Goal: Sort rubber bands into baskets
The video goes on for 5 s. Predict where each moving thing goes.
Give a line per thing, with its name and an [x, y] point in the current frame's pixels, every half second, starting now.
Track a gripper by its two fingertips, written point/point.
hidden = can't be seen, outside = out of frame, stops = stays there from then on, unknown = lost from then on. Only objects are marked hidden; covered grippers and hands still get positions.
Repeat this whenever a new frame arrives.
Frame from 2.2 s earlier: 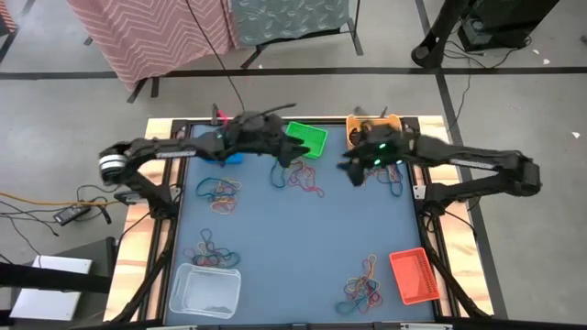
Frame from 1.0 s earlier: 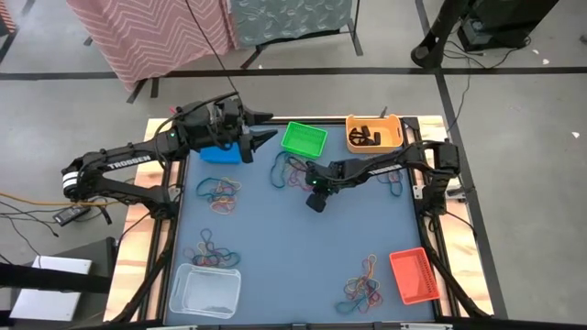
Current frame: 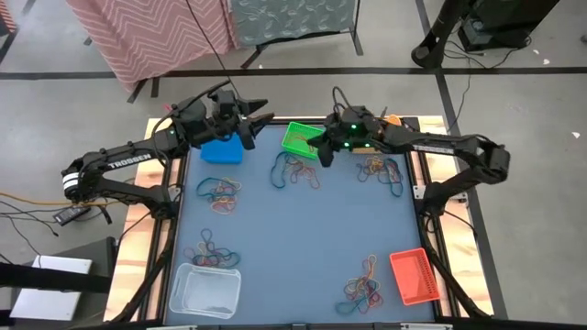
red rubber band: [364, 283] [364, 283] [364, 283] [364, 283] [364, 283] [364, 283] [364, 283] [364, 281] [363, 279] [357, 264] [327, 219]
wide teal rubber band: [356, 300] [356, 300] [356, 300] [356, 300] [356, 300] [356, 300] [356, 300] [356, 299] [356, 298] [351, 293] [338, 278]
red rubber band: [369, 297] [369, 297] [369, 297] [369, 297] [369, 297] [369, 297] [369, 297] [368, 296] [368, 295] [360, 286] [338, 260]
black rubber band: [364, 289] [364, 289] [364, 289] [364, 289] [364, 289] [364, 289] [364, 289] [364, 288] [363, 287] [359, 282] [346, 265]
robot's right gripper: [307, 141]/[307, 141] [306, 141]/[306, 141] [305, 141]/[310, 140] [319, 154]/[328, 148] [338, 178]/[349, 177] [351, 232]/[359, 223] [359, 274]/[371, 269] [359, 275]/[369, 270] [361, 274]/[366, 271] [354, 250]/[354, 249] [336, 210]/[336, 210]

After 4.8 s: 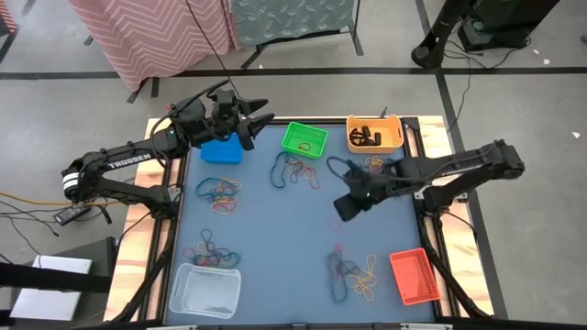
red rubber band: [338, 225] [311, 211] [298, 165] [302, 146] stops
robot's left gripper: [267, 101]/[273, 114] [267, 100]/[273, 113] [266, 99]/[273, 112] [266, 100]/[273, 112] [266, 100]/[273, 112] [266, 100]/[273, 112] [268, 109]/[274, 121] [222, 178]/[232, 190] [214, 200]/[226, 209] [216, 203]/[225, 210] [215, 204]/[221, 209]
robot's right gripper: [342, 210]/[342, 210] [314, 191]/[314, 191] [295, 143]/[295, 143] [297, 134]/[298, 134] [303, 137]/[306, 136] [303, 140]/[313, 135] [325, 178]/[332, 169] [335, 181]/[342, 170] [327, 170]/[335, 159] stops

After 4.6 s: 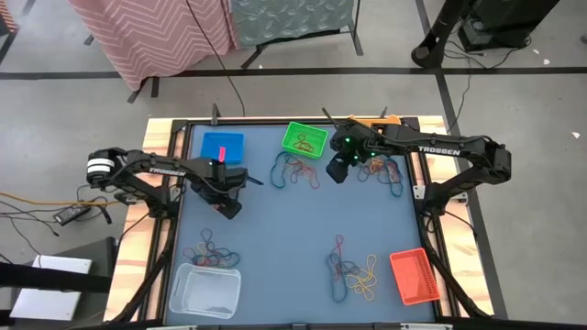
robot's left gripper: [216, 203]/[224, 210] [216, 204]/[221, 209] [226, 202]/[226, 203] [280, 142]/[280, 142] [313, 125]/[313, 125] [306, 129]/[308, 131] [289, 148]/[294, 159] [264, 180]/[269, 191] [265, 158]/[271, 170] stops
robot's right gripper: [327, 168]/[335, 157] [327, 168]/[335, 157] [325, 169]/[332, 159] [337, 127]/[343, 118] [348, 114]/[355, 106] [342, 117]/[349, 109] [341, 117]/[348, 109] [339, 141]/[347, 133] [346, 176]/[355, 168] [384, 167]/[396, 165] [388, 173]/[394, 172]

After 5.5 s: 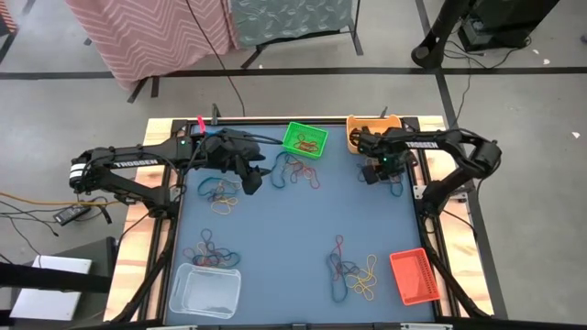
wide teal rubber band: [393, 179] [391, 173] [376, 149] [365, 156] [371, 175] [373, 190] [367, 200] [368, 202] [366, 199] [356, 187] [345, 175]
yellow rubber band: [374, 166] [374, 165] [373, 162] [372, 170] [357, 171] hidden [367, 203] [366, 203] [365, 201] [357, 195] [345, 201]
robot's left gripper: [265, 158]/[270, 171] [265, 158]/[270, 171] [268, 137]/[274, 151] [264, 127]/[269, 142] stops
robot's right gripper: [387, 179]/[393, 177] [391, 175]/[391, 175] [376, 134]/[376, 134] [361, 149]/[361, 149] [375, 180]/[375, 180] [373, 191]/[375, 191] [361, 187]/[370, 185] [353, 199]/[363, 196] [352, 201]/[357, 199] [350, 187]/[350, 187] [351, 169]/[351, 169]

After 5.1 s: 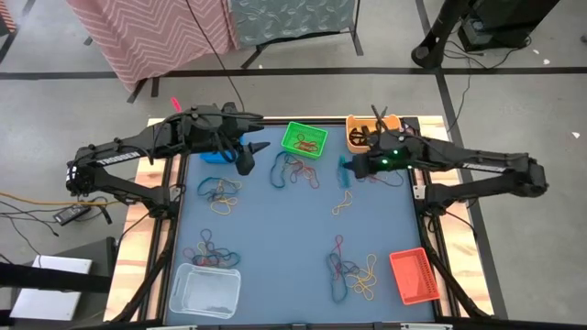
wide teal rubber band: [343, 172] [290, 169] [284, 170] stops
robot's left gripper: [263, 127]/[269, 143] [252, 141]/[259, 154] [265, 157]/[271, 168] [276, 152]/[282, 164] [287, 151]/[291, 163] [288, 156]/[288, 157] [286, 156]/[287, 159] [275, 152]/[279, 165] [280, 148]/[284, 165] [283, 151]/[287, 167] [285, 153]/[288, 164]
robot's right gripper: [342, 165]/[343, 165] [291, 161]/[291, 161] [286, 161]/[286, 161] stops

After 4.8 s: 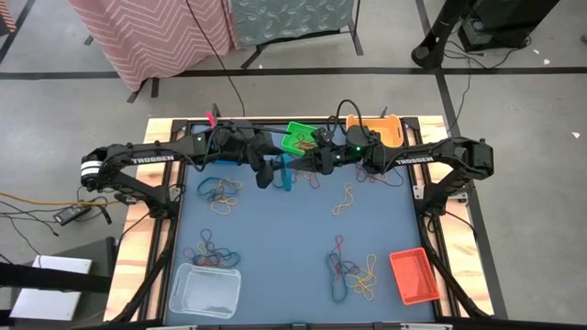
wide teal rubber band: [286, 172] [288, 173] [288, 170] [285, 164] [270, 147] [241, 136] [225, 139] [221, 148] [220, 149] [220, 151] hidden
robot's left gripper: [284, 152]/[287, 164] [289, 158]/[291, 164] [290, 160]/[290, 160] [284, 156]/[285, 156] [265, 140]/[265, 140] [246, 127]/[246, 127] [223, 119]/[223, 119] [218, 135]/[218, 135] [217, 138]/[219, 139] [213, 136]/[224, 142] [243, 147]/[253, 156]
robot's right gripper: [286, 164]/[286, 164] [287, 163]/[287, 163] [287, 162]/[287, 162] [292, 159]/[288, 160] [297, 156]/[289, 156] [292, 151]/[290, 153] [293, 151]/[291, 152] [292, 157]/[289, 158] [291, 158]/[289, 158] [290, 160]/[289, 161] [293, 162]/[290, 163]

